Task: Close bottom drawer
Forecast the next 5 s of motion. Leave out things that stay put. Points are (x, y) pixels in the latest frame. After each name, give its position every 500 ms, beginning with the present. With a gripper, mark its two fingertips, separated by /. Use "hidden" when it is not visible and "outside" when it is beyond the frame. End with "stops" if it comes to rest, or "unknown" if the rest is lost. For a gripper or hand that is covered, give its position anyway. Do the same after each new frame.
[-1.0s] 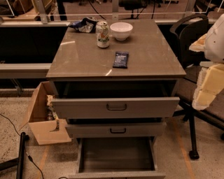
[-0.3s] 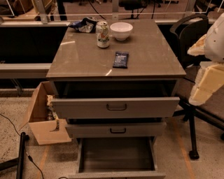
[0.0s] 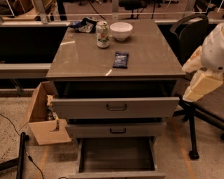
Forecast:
robot gripper with yellow fingers: (185, 100)/(183, 69) (169, 115)/(168, 105) (157, 130)/(156, 125) (153, 136)/(153, 131) (144, 155)/(143, 151) (135, 165)/(135, 162) (133, 164)/(133, 161) (136, 167)/(136, 164) (140, 170)/(140, 166) (143, 177)/(143, 174) (144, 178)/(145, 178)

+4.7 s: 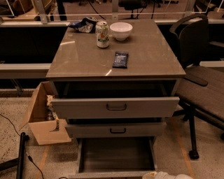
gray drawer with black handle: (117, 159) (117, 159) (117, 159) (117, 159) (116, 156) (116, 152) (116, 146) (116, 142) (115, 139) stops
robot gripper with yellow fingers: (143, 178)/(143, 176) (145, 178)/(146, 178) (144, 178)/(145, 178) (142, 178)/(144, 178) (141, 175)/(143, 174) (140, 169)/(142, 167) (139, 162)/(141, 159) (139, 155)/(140, 152) (138, 152)/(140, 149) (140, 155)/(141, 152) (144, 162)/(145, 159)

